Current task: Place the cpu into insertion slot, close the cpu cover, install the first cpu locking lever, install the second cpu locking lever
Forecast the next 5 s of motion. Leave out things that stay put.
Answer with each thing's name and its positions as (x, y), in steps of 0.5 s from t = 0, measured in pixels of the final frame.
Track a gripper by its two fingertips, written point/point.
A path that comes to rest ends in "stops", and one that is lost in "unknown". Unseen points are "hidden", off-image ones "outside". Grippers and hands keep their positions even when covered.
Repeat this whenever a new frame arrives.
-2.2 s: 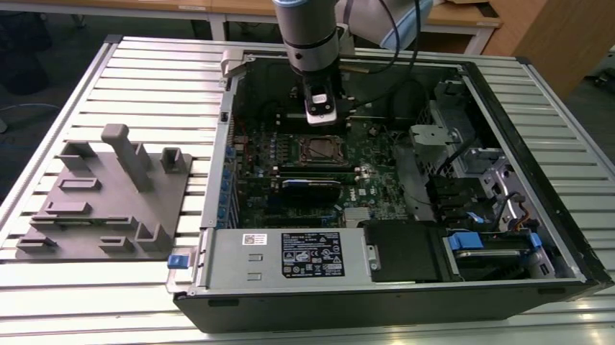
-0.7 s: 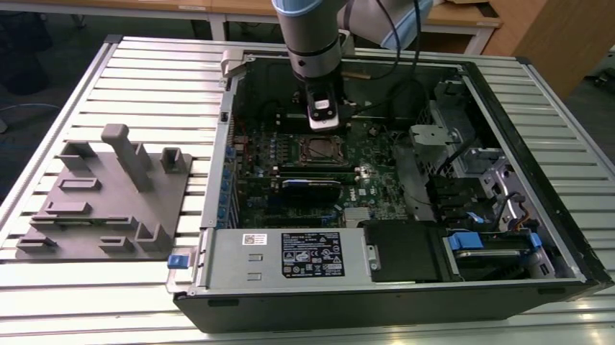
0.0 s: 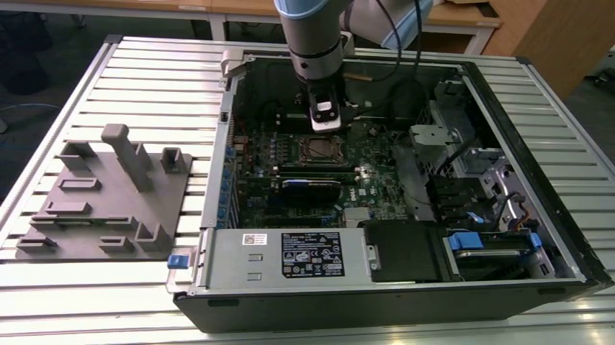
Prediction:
gripper: (331, 135)/(331, 135) (331, 136)/(331, 136) (331, 135)/(331, 135) (332, 130)/(332, 130) (334, 123)/(333, 123) (334, 122)/(334, 122) (330, 122)/(330, 122) (322, 123)/(322, 123) stops

